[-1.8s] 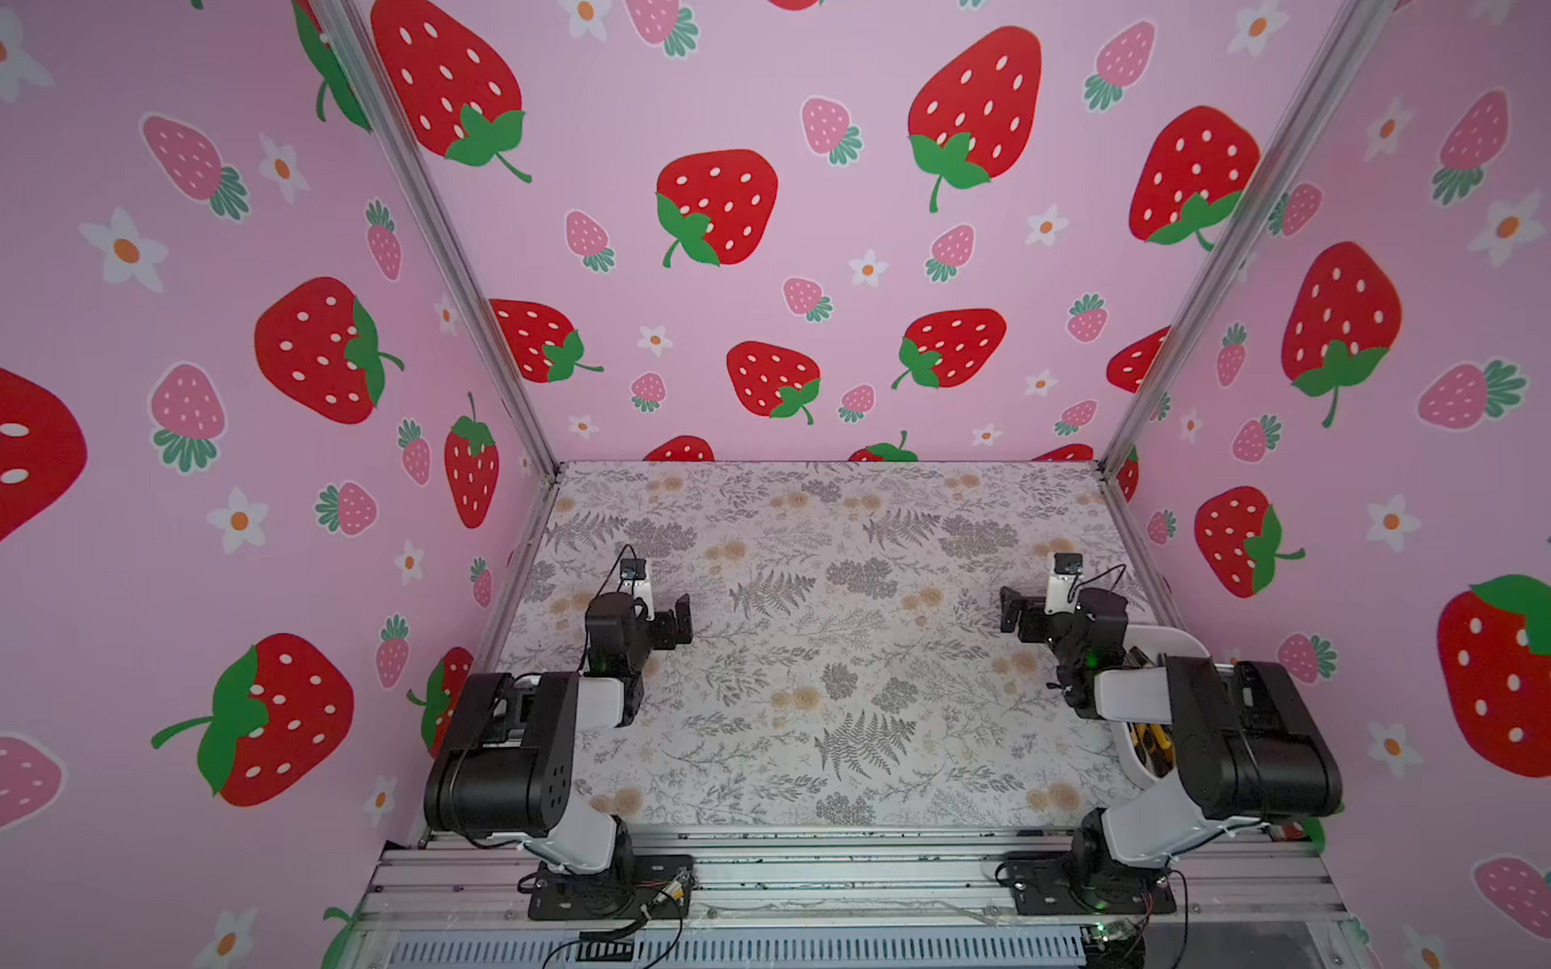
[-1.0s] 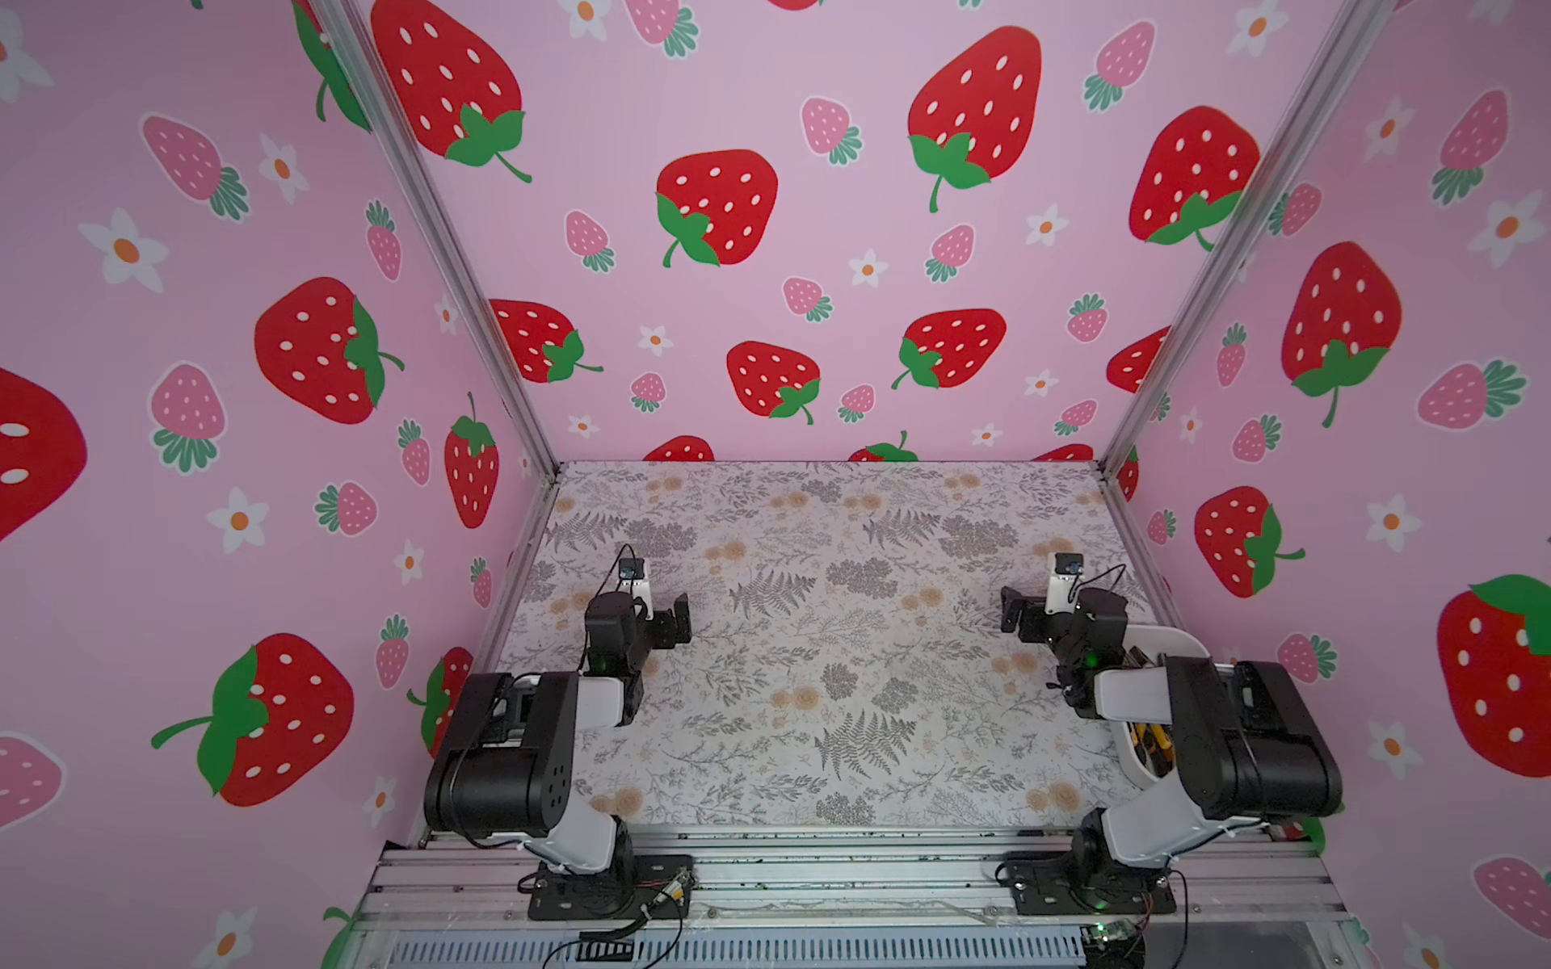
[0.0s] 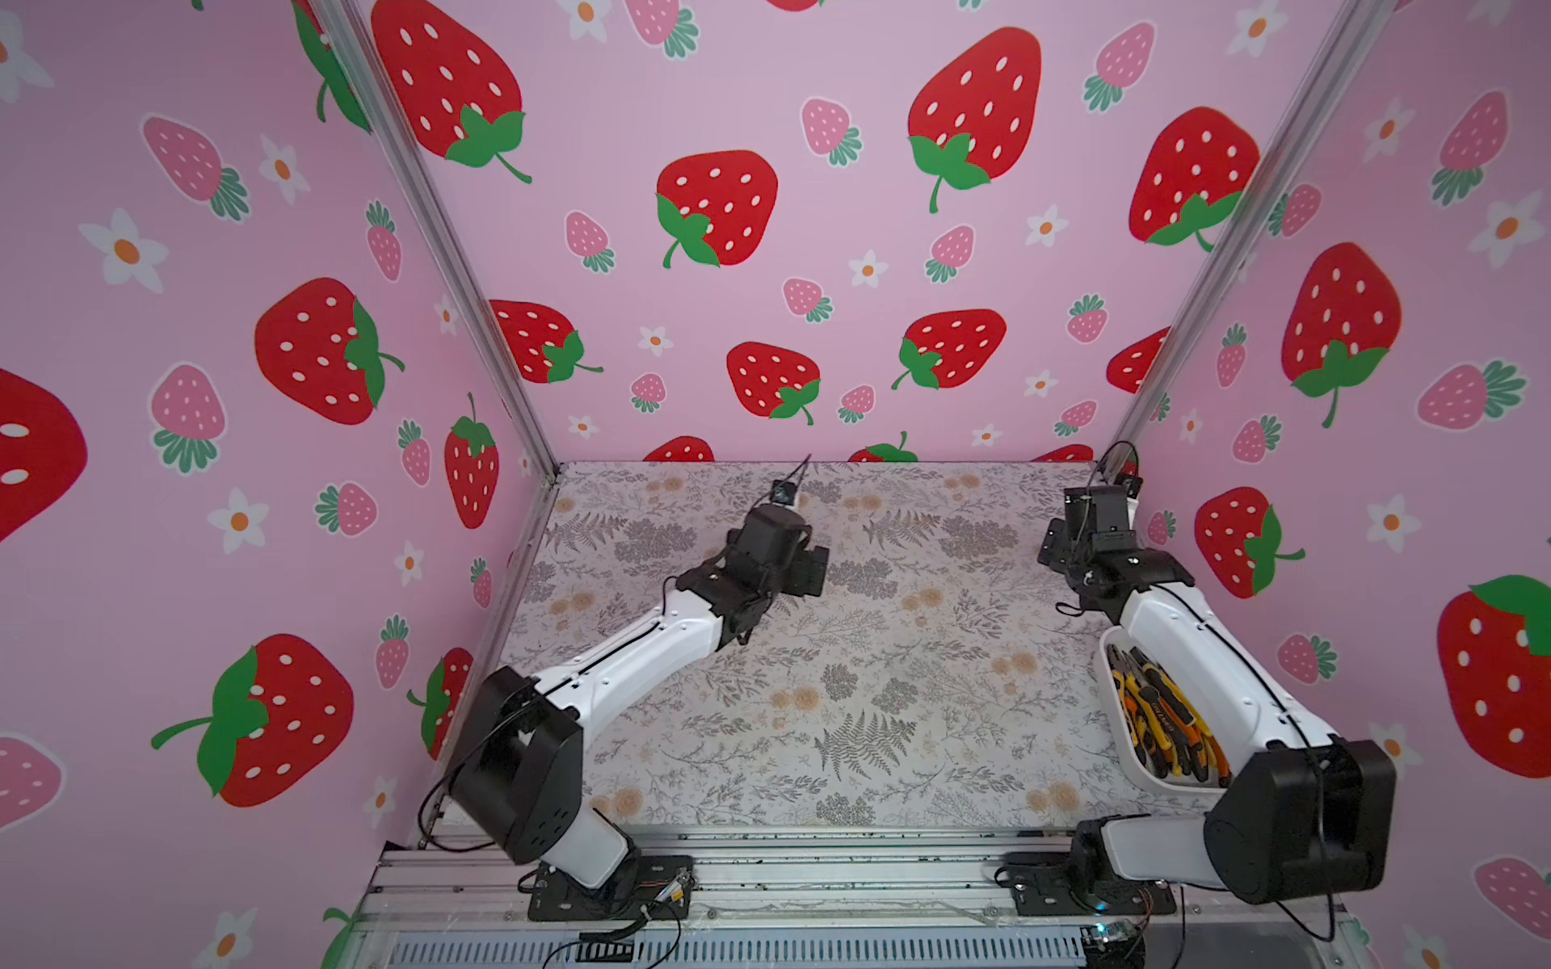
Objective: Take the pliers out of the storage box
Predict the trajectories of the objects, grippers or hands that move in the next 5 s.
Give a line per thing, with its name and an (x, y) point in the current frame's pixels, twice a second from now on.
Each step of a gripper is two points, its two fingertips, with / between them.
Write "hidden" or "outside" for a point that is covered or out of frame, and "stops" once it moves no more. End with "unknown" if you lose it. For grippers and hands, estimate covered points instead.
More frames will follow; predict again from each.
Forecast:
white storage box: (1171, 710) (1171, 710) (1171, 710) (1171, 710) (1168, 710) (1138, 703) (1063, 666) (949, 607) (875, 584) (860, 580) (858, 579)
yellow and black pliers: (1175, 710) (1175, 710) (1175, 710) (1175, 710) (1174, 710) (1145, 703) (1070, 666) (956, 607) (881, 584) (864, 581) (863, 581)
robot's left gripper: (760, 541)/(819, 554) (824, 572)/(882, 586) (817, 573)/(877, 587) (812, 588)/(871, 600) (782, 596)/(842, 602) (743, 585)/(803, 583) (725, 606)/(785, 601) (671, 604)/(732, 588) (671, 614)/(732, 599) (688, 631)/(747, 618) (766, 575)/(814, 563)
robot's right gripper: (1064, 538)/(1127, 561) (1093, 614)/(1148, 647) (1082, 644)/(1131, 676) (1082, 651)/(1117, 675) (1088, 656)/(1107, 669) (1087, 649)/(1090, 651) (1000, 607)/(1004, 608) (884, 561)/(887, 562) (810, 549)/(815, 551) (795, 525)/(820, 534) (962, 536)/(989, 549)

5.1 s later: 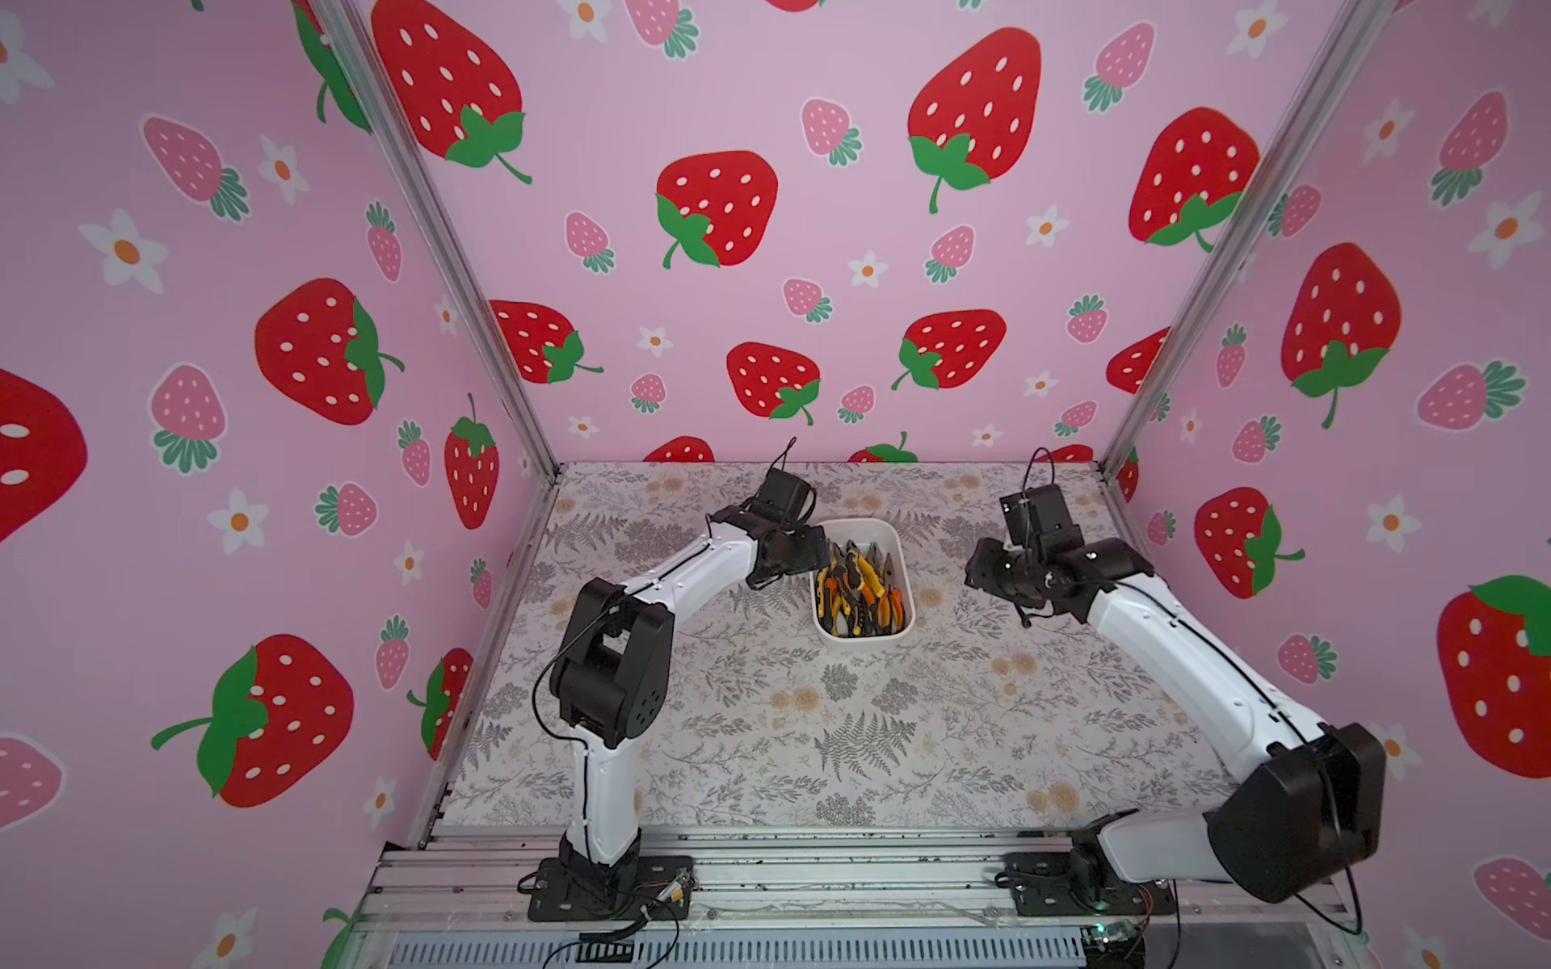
white storage box: (858, 579) (858, 579) (858, 579) (858, 579) (856, 579) (840, 580) (802, 576) (766, 570) (729, 565) (719, 565) (716, 567)
yellow and black pliers: (863, 581) (863, 581) (863, 581) (863, 581) (861, 582) (845, 583) (807, 578) (772, 573) (737, 568) (726, 568) (721, 569)
robot's left gripper: (779, 567)/(826, 556) (794, 578)/(829, 570) (801, 577)/(822, 572) (811, 578)/(819, 576) (814, 577)/(818, 576) (795, 576)/(799, 575) (753, 568)/(756, 567) (717, 563)/(720, 562) (685, 552)/(689, 551) (676, 554)/(680, 554) (672, 559)/(676, 559)
robot's right gripper: (967, 567)/(994, 578) (989, 626)/(1012, 637) (988, 633)/(1011, 644) (988, 638)/(1010, 650) (987, 639)/(1009, 651) (984, 641)/(1005, 653) (977, 641)/(998, 653) (972, 644)/(993, 655) stops

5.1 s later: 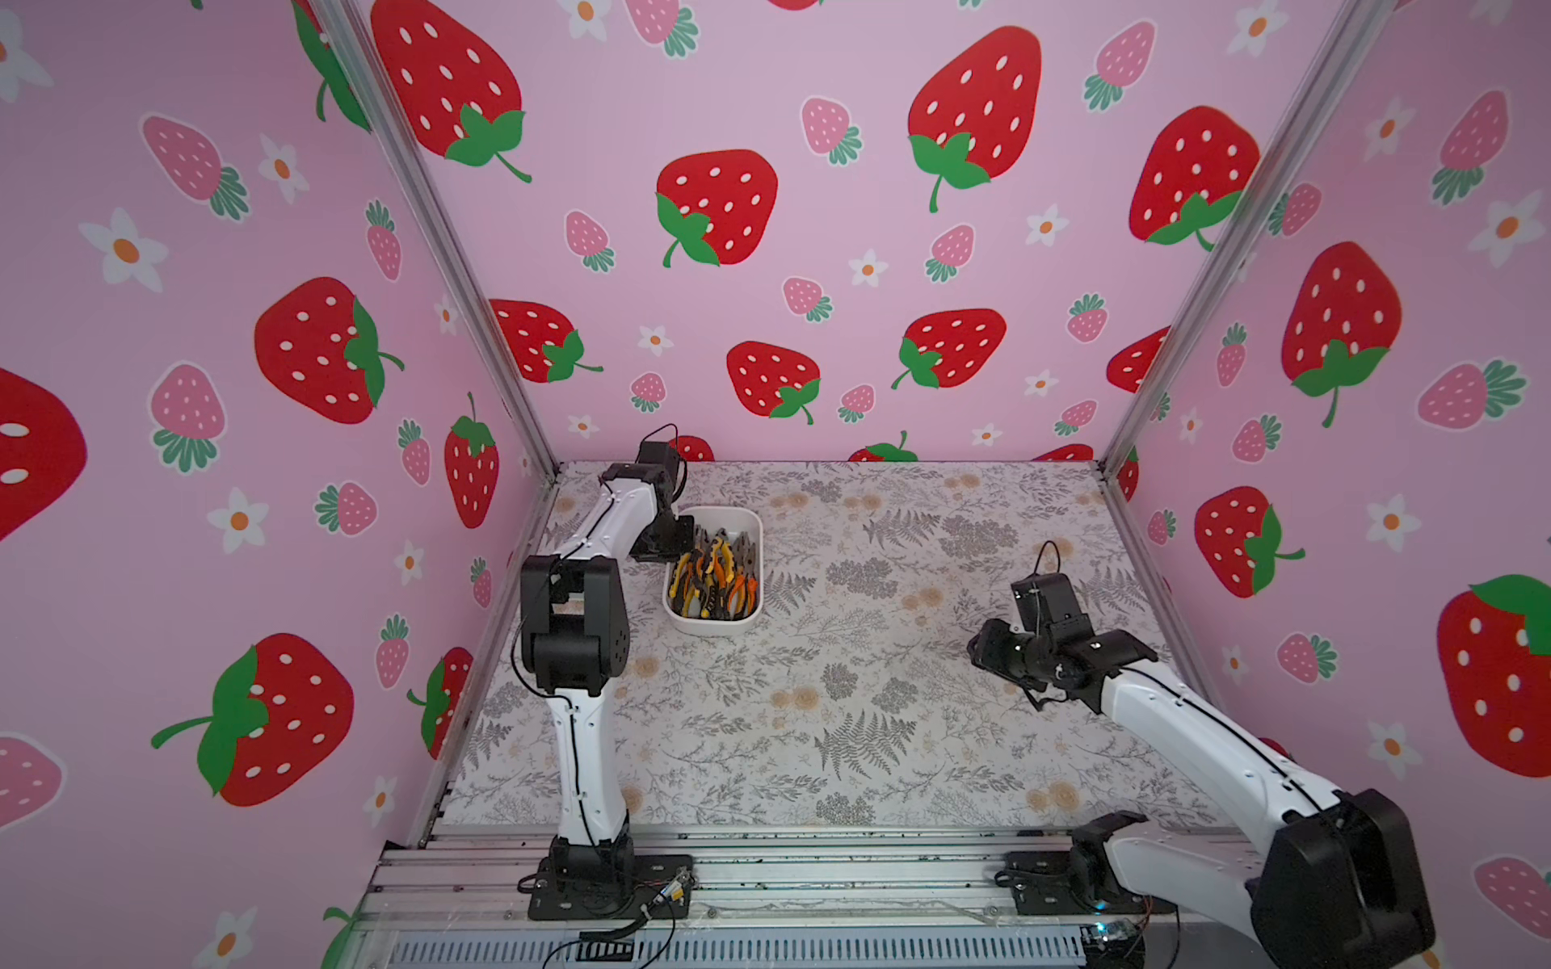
robot's left gripper: (672, 559)/(676, 558) (667, 541)/(677, 540) (665, 524)/(680, 521) (668, 530)/(695, 521) (692, 545)/(717, 542) (699, 545)/(718, 548) (702, 558)/(720, 563) (705, 563)/(718, 568) (704, 563)/(715, 567) stops
robot's right gripper: (966, 647)/(986, 658) (965, 648)/(986, 658) (965, 648)/(986, 659) (952, 647)/(973, 657) (866, 576)/(889, 582) (884, 613)/(907, 619) (889, 617)/(914, 624) stops

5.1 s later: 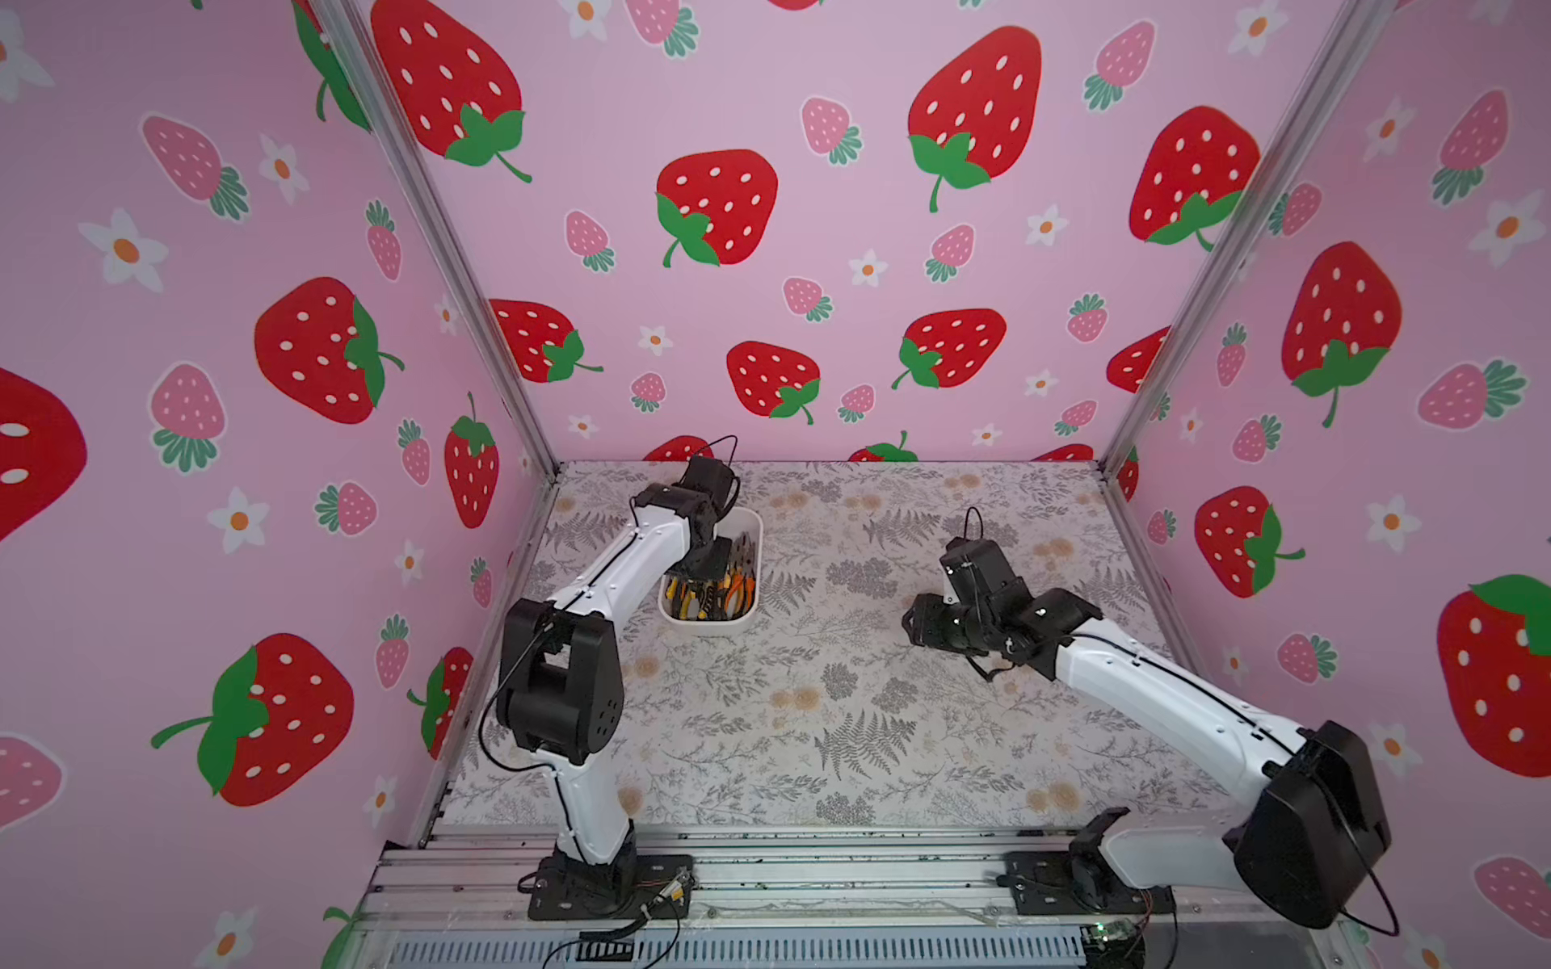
yellow and black pliers: (713, 569) (732, 567) (783, 606) (785, 606) (788, 609) (794, 610) stops
robot's left gripper: (693, 570)/(701, 571) (715, 577)/(723, 578) (754, 623)/(762, 626) (757, 636)/(765, 638) (761, 640)/(769, 642) (772, 640)/(781, 642) stops
robot's right gripper: (901, 623)/(925, 629) (898, 609)/(922, 615) (843, 641)/(865, 641) (810, 666)/(833, 665) (798, 671)/(820, 669) (796, 672)/(819, 670) (813, 666)/(841, 663) (835, 571)/(869, 572) (814, 561)/(846, 565) (802, 563)/(833, 567) (795, 572)/(824, 575)

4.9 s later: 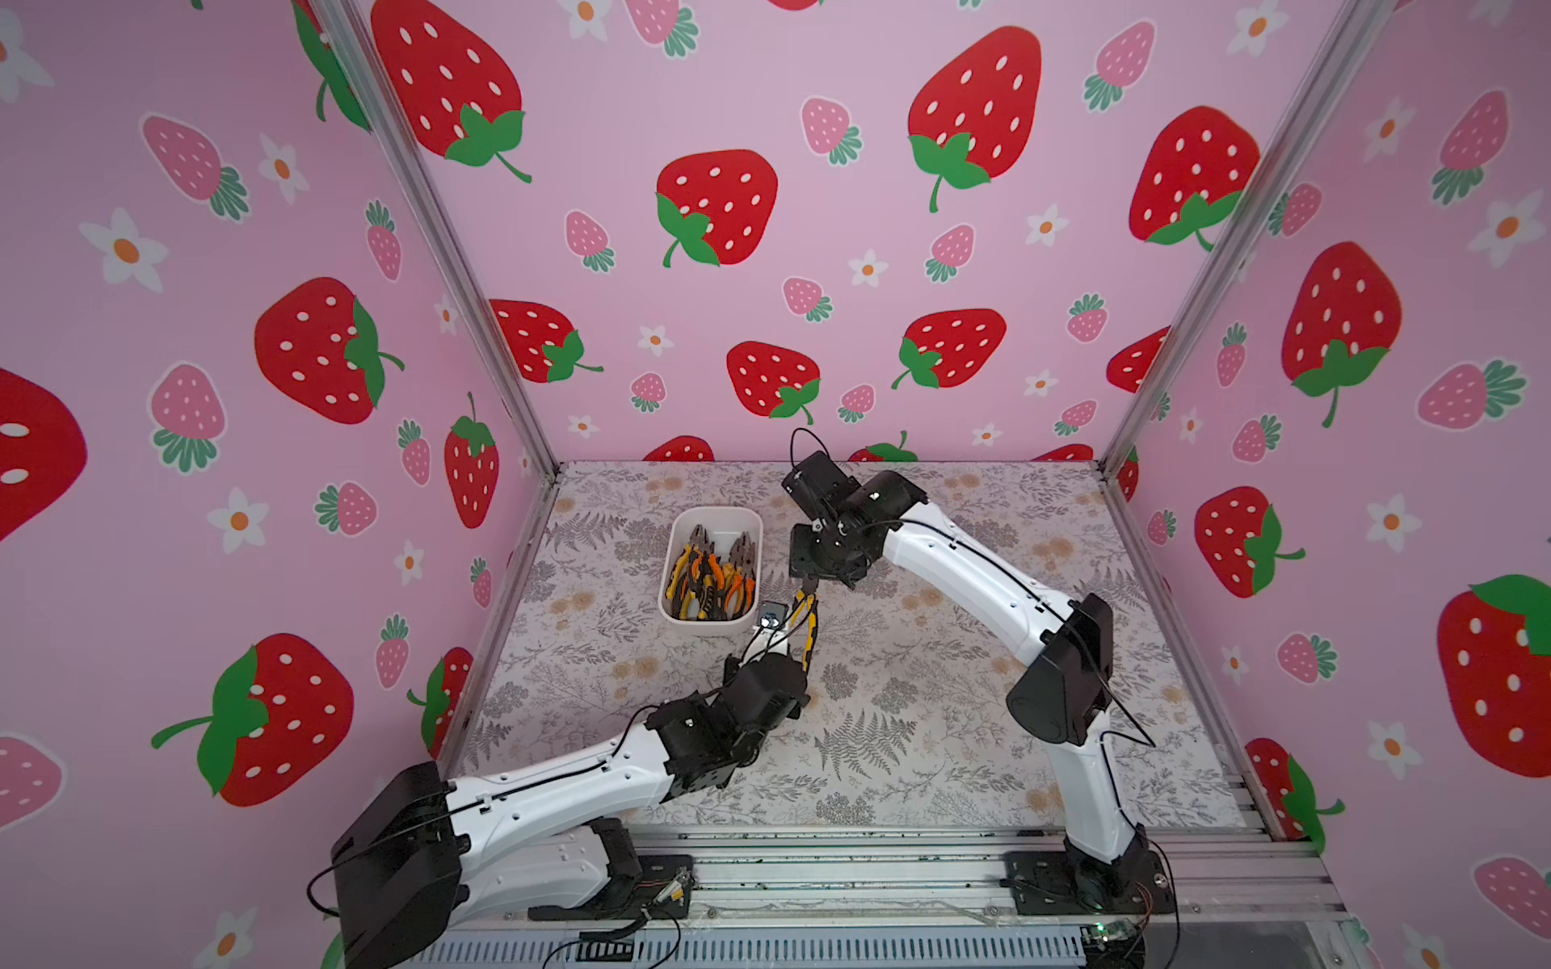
yellow and black pliers: (802, 618) (800, 618) (803, 618) (805, 618) (805, 618) (805, 618) (805, 618) (803, 619) (802, 620) (820, 591) (860, 586)
robot's right gripper: (794, 568)/(824, 571) (803, 582)/(825, 586) (805, 589)/(824, 593) (800, 594)/(825, 599) (799, 598)/(820, 602) (797, 600)/(816, 604) (798, 602)/(819, 605) (803, 607)/(823, 610) (805, 605)/(822, 608) (826, 553)/(841, 554) (869, 559)/(876, 560)

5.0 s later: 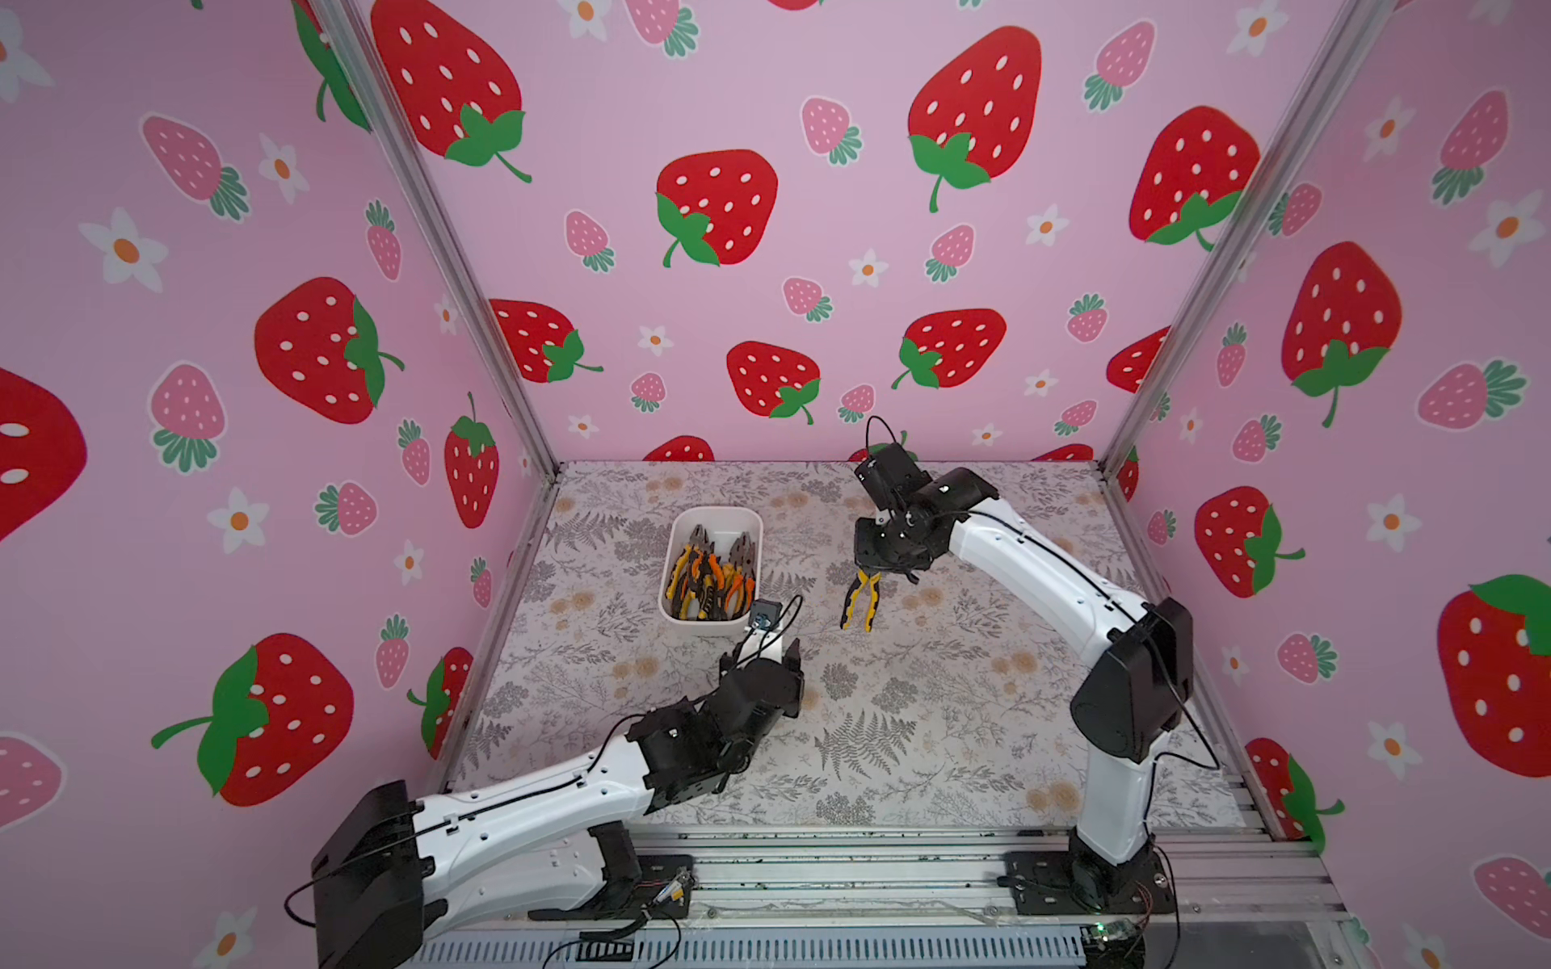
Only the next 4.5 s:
yellow and black pliers: (863, 586) (869, 579) (949, 555) (1022, 557) (1015, 566) (1010, 566) (1005, 559) (999, 550) stops
robot's right gripper: (870, 559)/(877, 560) (858, 551)/(867, 551) (947, 524)/(956, 524) (1025, 524)/(1034, 524) (1010, 533)/(1018, 534) (1001, 539)/(1009, 540) (996, 528)/(1003, 529) (985, 523)/(992, 524) stops

